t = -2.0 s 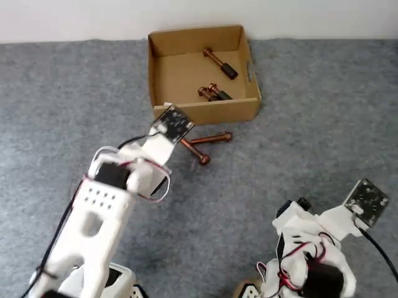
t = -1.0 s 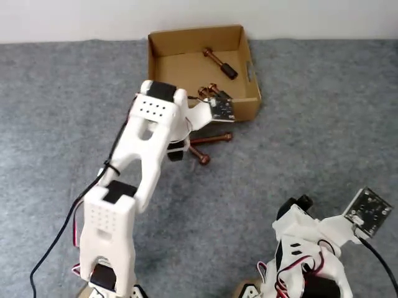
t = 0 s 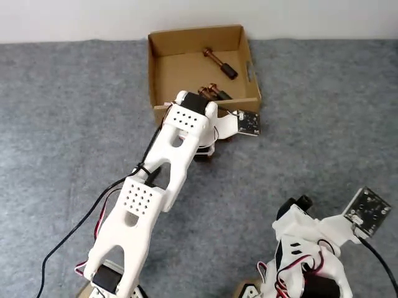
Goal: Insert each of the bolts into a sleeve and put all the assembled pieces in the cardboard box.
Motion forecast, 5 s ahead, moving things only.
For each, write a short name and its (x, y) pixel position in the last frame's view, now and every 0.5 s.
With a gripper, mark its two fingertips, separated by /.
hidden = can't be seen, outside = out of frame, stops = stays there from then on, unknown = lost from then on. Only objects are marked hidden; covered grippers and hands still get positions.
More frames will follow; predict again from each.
black sleeve: (303, 204) (303, 204) (303, 204) (303, 204) (303, 204) (303, 204) (303, 204) (303, 204) (300, 204) (283, 200) (254, 196)
left gripper: (200, 147)/(196, 160) (200, 148)/(196, 160) (199, 148)/(195, 161) (198, 149)/(193, 162) (198, 149)/(193, 159) (200, 150)/(196, 157) (202, 149)/(199, 155) (205, 148)/(202, 154) (201, 143)/(203, 149) (175, 159)/(180, 163) (147, 166)/(156, 170)
right gripper: (294, 200)/(307, 211) (294, 200)/(307, 211) (294, 200)/(307, 211) (294, 200)/(307, 211) (294, 200)/(307, 211) (294, 200)/(307, 211) (294, 200)/(307, 211) (294, 200)/(307, 211) (290, 200)/(304, 211) (273, 198)/(289, 206) (244, 198)/(262, 199)

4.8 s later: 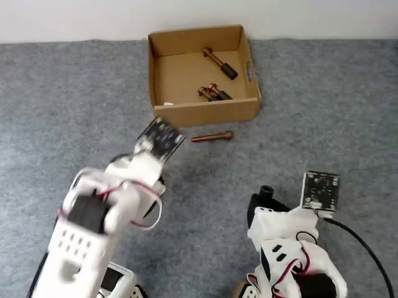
copper bolt: hidden (149, 167) (161, 167) (176, 171) (184, 178) (192, 186) (199, 192) (201, 194) (234, 183) (257, 174) (244, 96)
black sleeve: (266, 195) (238, 198) (214, 197) (201, 195) (201, 195) (201, 194) (202, 195) (203, 195) (234, 186) (257, 176) (244, 98)
left gripper: (149, 169)/(155, 173) (145, 163)/(156, 166) (151, 159)/(165, 161) (162, 162)/(177, 162) (171, 170)/(185, 171) (180, 178)/(194, 179) (186, 181)/(206, 192) (175, 177)/(199, 189) (123, 160)/(127, 162) (104, 179)/(109, 180) (104, 179)/(109, 180)
right gripper: (255, 196)/(273, 200) (229, 201)/(246, 198) (206, 201)/(221, 192) (193, 199)/(208, 187) (193, 198)/(207, 186) (193, 198)/(207, 185) (195, 199)/(210, 185) (195, 199)/(211, 186) (225, 185)/(242, 181) (245, 175)/(266, 175) (232, 98)/(252, 95)

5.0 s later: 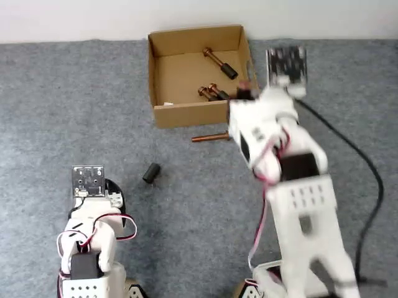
copper bolt: (244, 96) (240, 49) (236, 67) hidden hidden hidden (234, 96) stops
black sleeve: (244, 98) (240, 50) (236, 68) hidden hidden hidden (236, 99) stops
left gripper: (104, 179)/(109, 180) (104, 179)/(109, 180) (103, 180)/(108, 180) (100, 180)/(105, 180) (98, 180)/(102, 181) (88, 184)/(92, 184) (73, 190)/(78, 190) (64, 195)/(68, 195) stops
right gripper: (232, 98)/(252, 95) (230, 52)/(248, 49) (228, 72)/(245, 69) (227, 75)/(246, 72) (226, 78)/(247, 75) (202, 99)/(223, 96) (162, 132)/(182, 130) (145, 156)/(167, 155) (142, 163)/(166, 161) (143, 168)/(167, 165) (144, 172)/(169, 167)

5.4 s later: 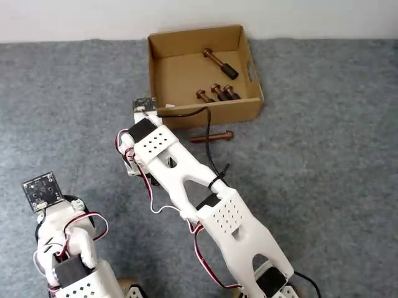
left gripper: (62, 196)/(67, 196) (62, 196)/(67, 196) (65, 195)/(70, 194) (66, 190)/(70, 189) (66, 185)/(70, 184) (67, 180)/(71, 179) (83, 166)/(88, 166) (117, 141)/(122, 142) (170, 117)/(174, 120) (201, 124)/(203, 129) (211, 127)/(213, 136)
right gripper: (144, 169)/(169, 166) (149, 169)/(160, 171) (147, 150)/(159, 151) (197, 164)/(209, 168) (246, 179)/(258, 186) (295, 194)/(307, 203) (291, 194)/(305, 204) stops

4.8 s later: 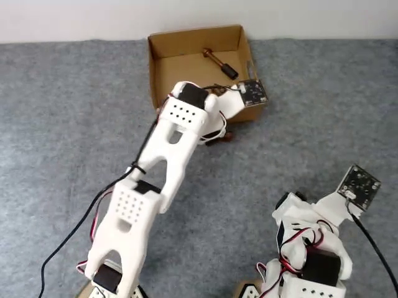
copper bolt: (213, 137) hidden hidden (213, 144) (214, 148) (215, 150) (211, 149) (211, 149) hidden hidden hidden
left gripper: (210, 126)/(211, 133) (213, 129)/(215, 140) (217, 133)/(218, 147) (219, 138)/(219, 151) (221, 142)/(220, 155) (223, 145)/(222, 156) (218, 145)/(218, 153) (219, 145)/(219, 151) (220, 138)/(220, 144) (221, 114)/(223, 120) (215, 98)/(221, 103)

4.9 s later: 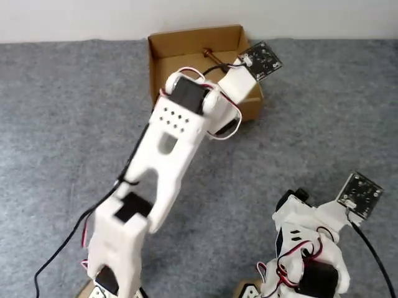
copper bolt: hidden (182, 89) (176, 108) (169, 130) (161, 153) (163, 160) (164, 159) (171, 162) (185, 177) (191, 184) (200, 180)
black sleeve: (300, 197) (279, 194) (252, 192) (224, 189) (196, 187) (188, 180) (188, 179) (189, 180) (189, 182) (188, 182) (199, 179)
left gripper: (221, 101)/(226, 107) (188, 85)/(197, 89) (171, 100)/(183, 102) (158, 123)/(173, 123) (146, 146)/(163, 143) (147, 152)/(165, 150) (147, 149)/(164, 147) (156, 154)/(174, 153) (169, 167)/(191, 175) (173, 174)/(200, 188) (138, 161)/(147, 165)
right gripper: (290, 191)/(305, 202) (269, 191)/(287, 200) (242, 191)/(260, 193) (214, 190)/(232, 186) (186, 189)/(203, 178) (178, 184)/(195, 171) (177, 183)/(195, 169) (178, 185)/(195, 169) (178, 185)/(194, 170) (178, 186)/(193, 171) (188, 182)/(204, 168)

